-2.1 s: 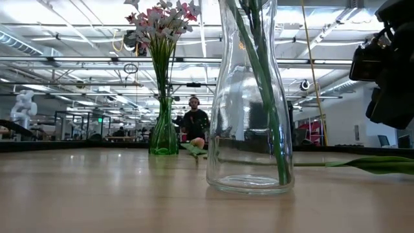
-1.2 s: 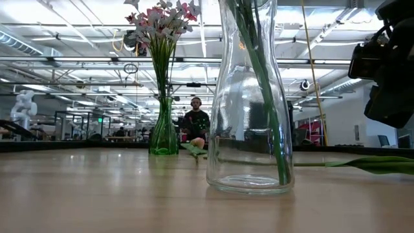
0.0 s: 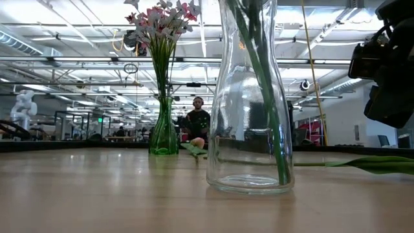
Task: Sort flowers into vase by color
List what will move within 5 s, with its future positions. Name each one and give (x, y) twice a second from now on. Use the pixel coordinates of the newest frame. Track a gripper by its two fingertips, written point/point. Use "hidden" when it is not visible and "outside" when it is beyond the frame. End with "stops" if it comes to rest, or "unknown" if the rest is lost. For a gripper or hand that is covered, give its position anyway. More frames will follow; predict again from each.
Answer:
flower with dark green stem: (254, 23) (252, 44) (255, 58) (257, 72) (258, 81) stops
robot's left gripper: outside outside outside outside outside outside outside outside outside outside (100, 66)/(92, 59)
robot's right gripper: (371, 118)/(371, 118) (371, 118)/(371, 118) (371, 118)/(371, 118) (371, 118)/(371, 118) (371, 118)/(371, 118) (371, 118)/(371, 118) (371, 118)/(371, 118) (365, 118)/(365, 118) (363, 118)/(363, 118) (335, 95)/(335, 95) (302, 97)/(302, 97)

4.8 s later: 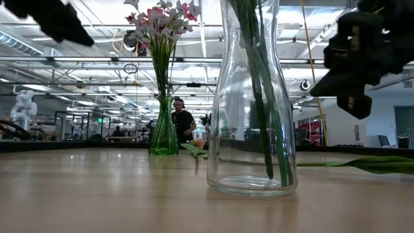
pink tulip: (196, 149) (196, 149) (196, 149) (196, 149) (196, 149) (197, 150) (207, 150) (231, 150) (290, 130) (332, 68) (338, 47)
robot's left gripper: (95, 47)/(87, 38) (102, 95)/(97, 90) (101, 103)/(96, 98) (107, 111)/(102, 108) (108, 113)/(103, 111) (109, 114)/(103, 111) (108, 114)/(101, 111) (109, 112)/(103, 109) (114, 99)/(107, 93) (122, 84)/(117, 74) (124, 78)/(119, 68)
robot's right gripper: (312, 95)/(312, 95) (263, 93)/(263, 93) (228, 124)/(229, 124) (195, 131)/(204, 135) (196, 138)/(209, 143) (193, 148)/(206, 152) (207, 158)/(219, 159) (224, 161)/(224, 161) (277, 137)/(277, 137) (313, 75)/(313, 75) (325, 48)/(325, 48)

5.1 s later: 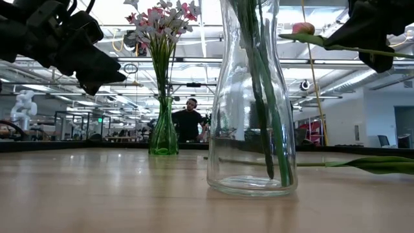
pink tulip: (338, 45) (338, 45) (329, 51) (301, 52) (255, 44) (225, 34) (194, 28) (183, 33) (179, 42) (176, 58) (176, 70)
robot's left gripper: (125, 78)/(119, 68) (125, 78)/(119, 68) (125, 79)/(120, 69) (128, 80)/(124, 73) (129, 80)/(126, 73) (129, 80)/(126, 73) (130, 78)/(127, 71) (130, 78)/(127, 71) (130, 79)/(127, 72) stops
robot's right gripper: (326, 48)/(326, 48) (326, 47)/(326, 47) (337, 58)/(337, 58) (283, 49)/(283, 49) (237, 42)/(238, 42) (223, 39)/(223, 39) (196, 4)/(196, 4) (187, 8)/(187, 8) (179, 26)/(179, 26) (170, 49)/(170, 49) (166, 62)/(166, 62)

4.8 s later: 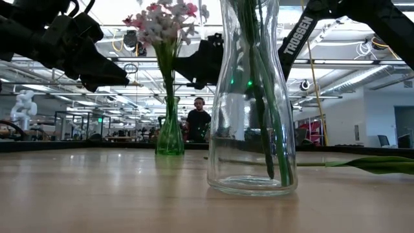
green glass vase: (171, 130) (171, 130) (169, 130) (169, 130) (178, 131) (186, 131) stops
pink and white flower bunch: (166, 52) (166, 51) (169, 50) (171, 50) (177, 56) (182, 60) stops
pink tulip: (176, 70) (176, 70) (181, 76) (182, 76) (189, 74) (195, 72) (197, 78) (200, 80) stops
robot's left gripper: (129, 81)/(126, 75) (129, 81)/(126, 75) (129, 81)/(126, 75) (129, 81)/(126, 75) (129, 81)/(126, 75) (129, 80)/(125, 75) (129, 81)/(125, 75) (129, 80)/(126, 75) (131, 74)/(128, 68) (144, 78)/(141, 74) (195, 104)/(191, 105)
robot's right gripper: (166, 61)/(166, 61) (166, 60)/(166, 61) (167, 58)/(168, 63) (177, 58)/(178, 62) (197, 65)/(199, 69) (192, 54)/(194, 58) (193, 62)/(197, 69) (215, 69)/(218, 77) (256, 80)/(263, 89) (295, 87)/(303, 99) (295, 79)/(299, 91)

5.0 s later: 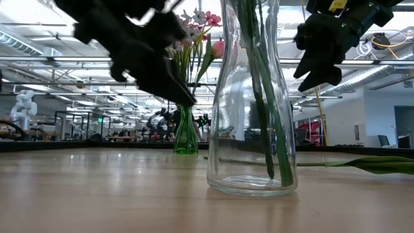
pink tulip: (349, 164) (335, 161) (322, 158) (302, 156) (239, 155) (181, 153) (182, 156) (182, 156) (183, 157) (186, 157) (184, 147)
robot's left gripper: (195, 104)/(191, 105) (224, 148)/(218, 154) (217, 160)/(212, 164) (195, 172)/(195, 172) (94, 151)/(94, 151) (73, 144)/(70, 144) (103, 143)/(96, 141) (160, 138)/(156, 137) (167, 156)/(163, 157) (165, 163)/(161, 164) (160, 165)/(160, 166)
robot's right gripper: (295, 79)/(299, 91) (299, 73)/(302, 88) (303, 69)/(305, 84) (303, 69)/(304, 84) (302, 68)/(303, 83) (297, 64)/(297, 79) (295, 65)/(296, 78) (291, 61)/(292, 75) stops

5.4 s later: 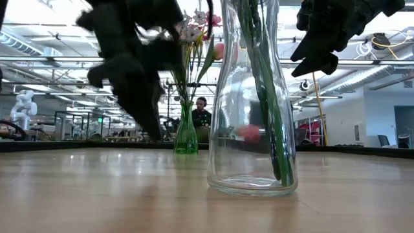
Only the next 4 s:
pink tulip: (180, 136) (168, 51) (163, 23) (163, 11) (187, 8) (214, 10) hidden hidden hidden
robot's left gripper: (157, 139)/(157, 140) (166, 46)/(166, 46) outside outside outside outside outside outside outside
robot's right gripper: (292, 61)/(293, 76) (292, 62)/(293, 76) (288, 62)/(290, 75) (287, 62)/(290, 75) (280, 59)/(285, 71) (280, 59)/(285, 71) (280, 58)/(285, 72) (280, 59)/(286, 72) (264, 29)/(268, 42)

